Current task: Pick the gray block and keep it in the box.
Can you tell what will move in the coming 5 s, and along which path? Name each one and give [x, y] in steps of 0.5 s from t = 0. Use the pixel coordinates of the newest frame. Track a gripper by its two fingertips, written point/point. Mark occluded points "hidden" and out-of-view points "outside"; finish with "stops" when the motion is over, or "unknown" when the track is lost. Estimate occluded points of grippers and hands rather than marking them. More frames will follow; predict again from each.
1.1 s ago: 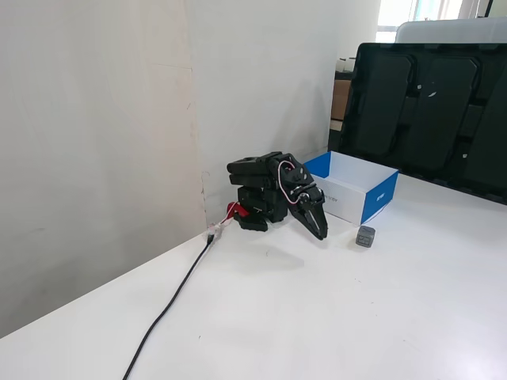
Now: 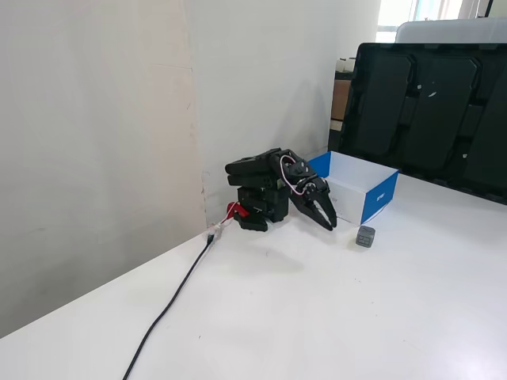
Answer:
gray block: [365, 237] [365, 237] [365, 237] [365, 237] [364, 236] [363, 217] [353, 185] [336, 152] hidden hidden hidden
black robot gripper: [330, 230]/[335, 226] [341, 191]/[350, 183] [337, 207]/[369, 197] [346, 226]/[388, 219] [351, 237]/[379, 237] [353, 224]/[373, 226] [346, 193]/[363, 192] [333, 161]/[344, 155] [337, 164]/[350, 152] [353, 200]/[360, 197] [342, 219]/[347, 216]

